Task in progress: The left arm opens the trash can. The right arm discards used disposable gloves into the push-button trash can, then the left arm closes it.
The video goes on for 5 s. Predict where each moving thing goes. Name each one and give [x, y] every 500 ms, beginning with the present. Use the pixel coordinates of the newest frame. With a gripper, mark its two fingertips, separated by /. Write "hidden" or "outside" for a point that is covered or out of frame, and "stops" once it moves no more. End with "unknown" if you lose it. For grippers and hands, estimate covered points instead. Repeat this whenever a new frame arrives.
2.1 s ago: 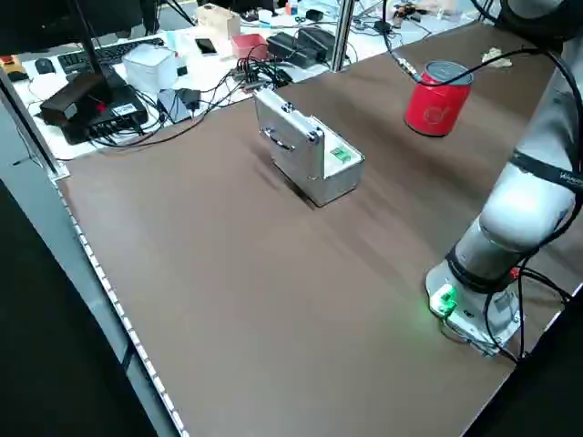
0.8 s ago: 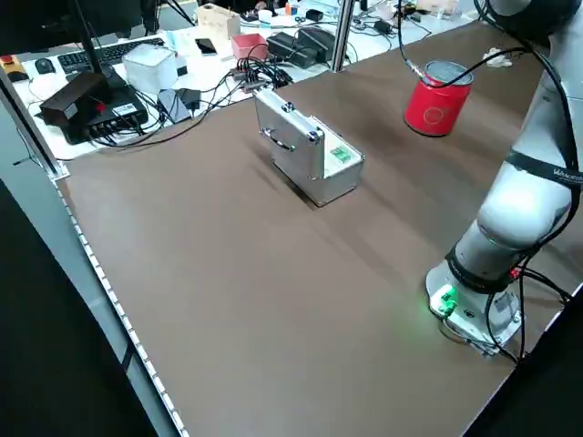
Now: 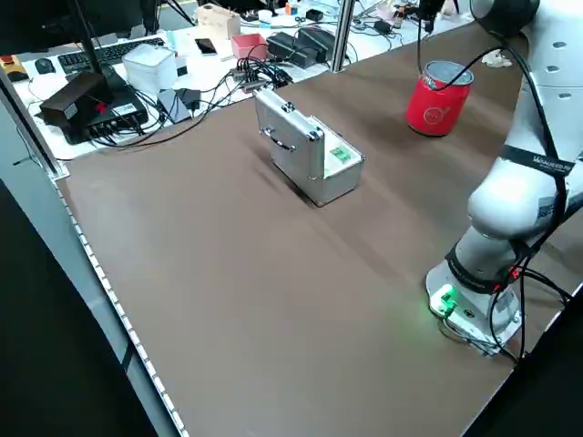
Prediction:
left gripper: [427, 32]/[430, 31] [439, 44]/[441, 43] [450, 56]/[453, 55] [450, 60]/[453, 59] [451, 65]/[453, 64] [450, 68]/[452, 67] [444, 62]/[447, 61] [431, 54]/[434, 53] [403, 43]/[406, 43] [384, 36]/[388, 36] outside
right gripper: outside outside outside outside outside [491, 51]/[508, 54] [494, 54]/[503, 56] [494, 51]/[499, 53] [490, 39]/[495, 41] [485, 29]/[489, 31] [476, 25]/[481, 27]

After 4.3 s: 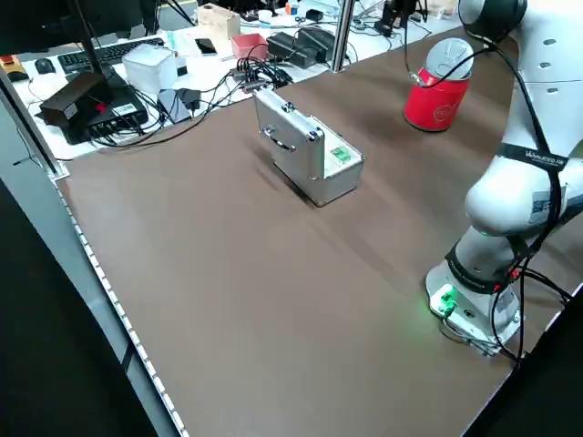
crumpled white disposable gloves: hidden hidden hidden [463, 27] [463, 27] [461, 35] [460, 45] hidden hidden hidden hidden
right gripper: [487, 31]/[492, 33] [479, 26]/[484, 28] [471, 22]/[476, 24] [465, 19]/[470, 21] [465, 18]/[470, 20] [463, 27]/[468, 29] [459, 38]/[464, 39] [451, 40]/[463, 42] [444, 42]/[462, 44] stops

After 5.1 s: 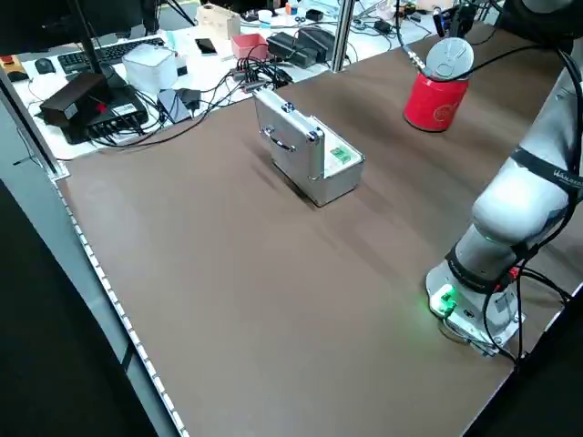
left gripper: outside outside outside outside [419, 18]/[423, 17] [434, 23]/[438, 22] [455, 30]/[458, 29] [459, 34]/[462, 33] [459, 42]/[462, 41] [460, 51]/[463, 50] [459, 57]/[462, 56]

